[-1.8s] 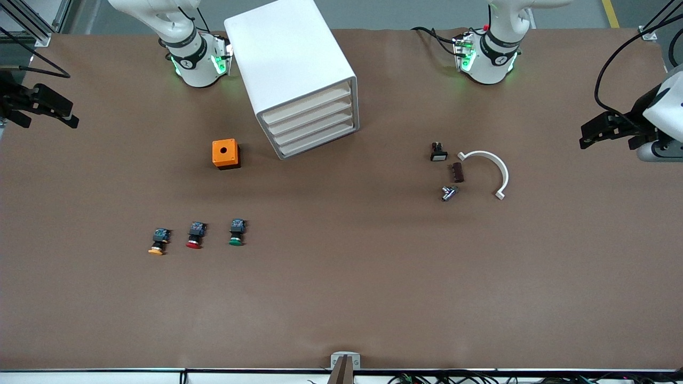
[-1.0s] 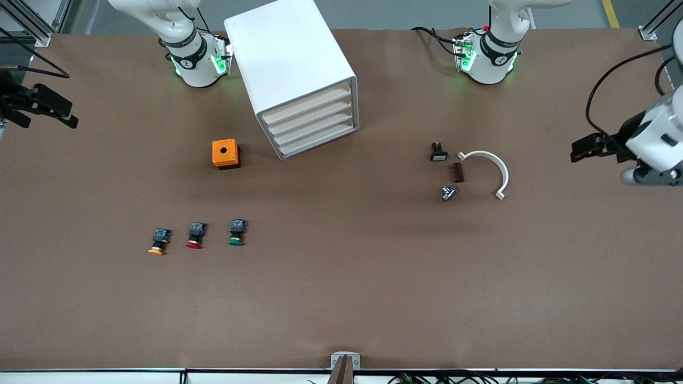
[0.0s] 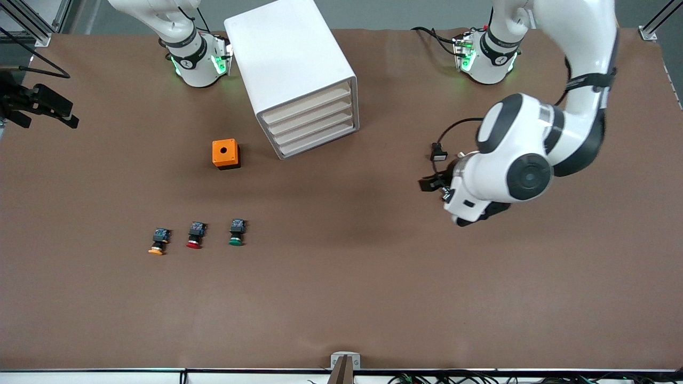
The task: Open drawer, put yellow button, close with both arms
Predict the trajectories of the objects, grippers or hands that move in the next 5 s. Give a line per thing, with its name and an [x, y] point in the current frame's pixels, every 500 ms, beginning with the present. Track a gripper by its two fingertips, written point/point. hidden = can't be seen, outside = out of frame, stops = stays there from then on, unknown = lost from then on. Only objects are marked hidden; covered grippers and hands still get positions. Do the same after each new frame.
white top drawer: [291, 66] [291, 66] [291, 66] [291, 66] [291, 66] [291, 66] [291, 66] [300, 86] [312, 110] [313, 113] [314, 116]
robot's left gripper: [423, 180]/[454, 168] [371, 175]/[388, 147] [353, 146]/[358, 120] [339, 125]/[339, 109] [330, 113]/[330, 98] [322, 97]/[322, 88] [321, 90]/[321, 88] [329, 110]/[328, 107] [343, 133]/[343, 129] [348, 145]/[348, 138] [347, 165]/[358, 139]
robot's right gripper: [31, 124]/[75, 124] [31, 124]/[75, 124] [32, 124]/[76, 124] [32, 124]/[76, 124] [32, 124]/[76, 124] [32, 124]/[76, 124] [32, 124]/[76, 124] [29, 124]/[74, 124] [40, 135]/[83, 136] [58, 168]/[98, 170] [61, 183]/[100, 185]

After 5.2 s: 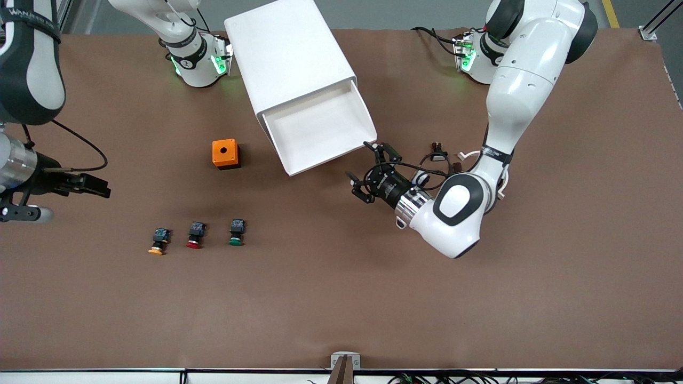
yellow push button: [159, 241] [159, 241] [159, 241] [159, 241] [159, 241] [159, 241] [159, 241] [159, 241] [159, 241] [155, 238] [149, 231]
robot's left gripper: [347, 170]/[363, 143] [361, 198]/[381, 172] [379, 223]/[404, 202] [398, 237]/[426, 219] [405, 239]/[435, 222] stops
robot's right gripper: [69, 192]/[106, 193] [97, 209]/[130, 211] [115, 216]/[146, 218] [127, 226]/[157, 228] [137, 231]/[165, 233] [142, 234]/[169, 237] [143, 235]/[170, 238] [147, 236]/[169, 238] [154, 237]/[166, 238] [154, 237]/[165, 239] [143, 225]/[156, 227]

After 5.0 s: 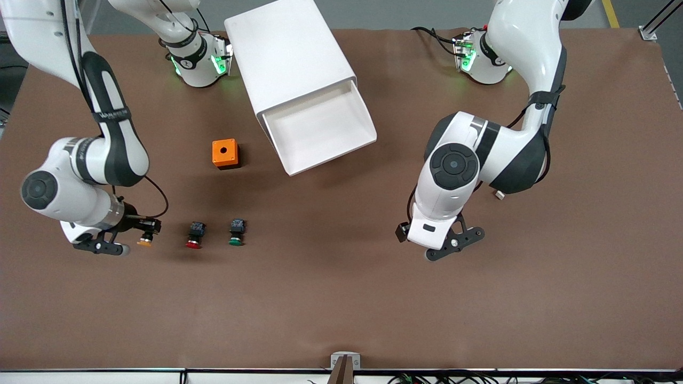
yellow push button: [148, 233] [158, 205] [202, 176] [256, 148] [288, 130] [308, 124] [320, 127] [324, 130] [326, 131] stops
robot's right gripper: [144, 227]/[157, 229] [155, 198]/[167, 202] [202, 167]/[214, 174] [261, 137]/[271, 146] [292, 119]/[302, 129] [312, 117]/[320, 128] [323, 120]/[331, 130] [325, 122]/[333, 133] [328, 124]/[335, 135] [326, 121]/[337, 137] [325, 116]/[342, 140]

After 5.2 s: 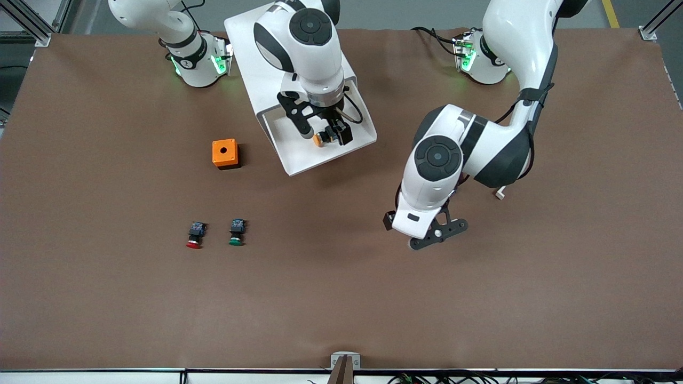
white top drawer: [315, 117] [315, 117] [315, 117] [314, 116] [308, 107] [300, 87] [292, 67] stops
robot's left gripper: [395, 225]/[427, 213] [378, 209]/[410, 199] [355, 191]/[386, 180] [329, 167]/[360, 157] [318, 158]/[347, 147] [303, 136]/[332, 127] [298, 126]/[326, 115] [296, 120]/[324, 110] [297, 121]/[324, 110] [307, 141]/[335, 127] [349, 151]/[382, 138]
robot's right gripper: [324, 118]/[342, 142] [297, 131]/[319, 155] [236, 141]/[265, 162] [168, 154]/[201, 170] [109, 159]/[144, 170] [91, 153]/[128, 161] [77, 156]/[118, 159] [76, 156]/[117, 158] [62, 157]/[103, 158] [57, 157]/[99, 157] [57, 157]/[98, 157]

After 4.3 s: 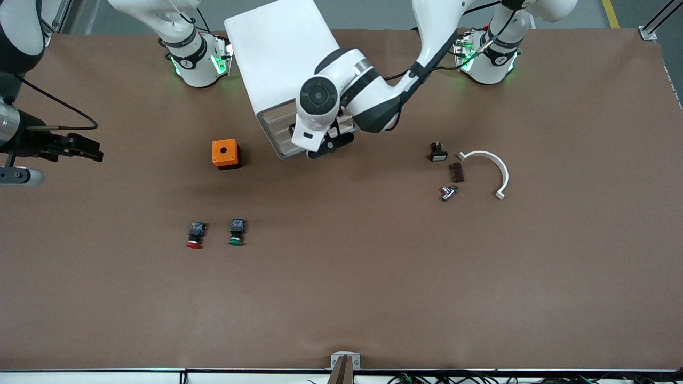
robot's left gripper: [301, 131]/[328, 119] [328, 147]/[358, 133] [400, 150]/[436, 138] [477, 140]/[516, 130] [553, 132]/[592, 125] [549, 134]/[589, 127] [553, 151]/[591, 144] [562, 159]/[602, 153] [572, 162]/[612, 156] [579, 161]/[620, 157] [579, 161]/[620, 157]
robot's right gripper: [58, 157]/[100, 157] [57, 157]/[98, 157] [56, 157]/[97, 157] [49, 158]/[91, 158] [38, 157]/[80, 159] [33, 157]/[75, 159] [35, 154]/[77, 157] [34, 136]/[76, 138] [36, 129]/[78, 130] [36, 127]/[78, 128] [30, 121]/[73, 122]

